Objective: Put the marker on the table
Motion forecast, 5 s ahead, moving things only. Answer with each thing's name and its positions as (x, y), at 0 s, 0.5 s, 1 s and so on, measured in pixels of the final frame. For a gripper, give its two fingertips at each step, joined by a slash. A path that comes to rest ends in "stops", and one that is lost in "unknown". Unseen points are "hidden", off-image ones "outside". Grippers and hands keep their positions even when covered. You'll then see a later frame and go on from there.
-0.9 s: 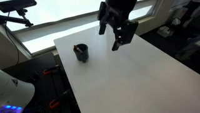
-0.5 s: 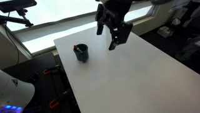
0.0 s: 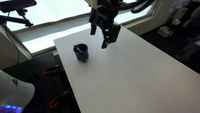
gripper: (104, 47)/(93, 35) (102, 51)/(95, 39) (97, 52)/(94, 40) (90, 46)/(87, 36) (87, 49)/(84, 40) (88, 52)/(85, 42) (89, 53)/(85, 44) (88, 49)/(85, 41) (84, 45)/(82, 38) (82, 47)/(80, 40) (80, 49)/(78, 42)

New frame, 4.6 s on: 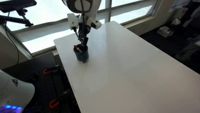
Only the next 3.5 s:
marker with orange cap: (79, 51) (79, 51) (79, 51) (79, 51) (82, 47) (90, 38) (98, 45) (101, 59)
gripper: (82, 47)/(80, 40) (79, 50)/(77, 43) (78, 52)/(77, 47) (77, 51)/(76, 50) (75, 49)/(74, 47) (80, 35)/(79, 34) (99, 45)/(98, 44) (99, 62)/(97, 61)

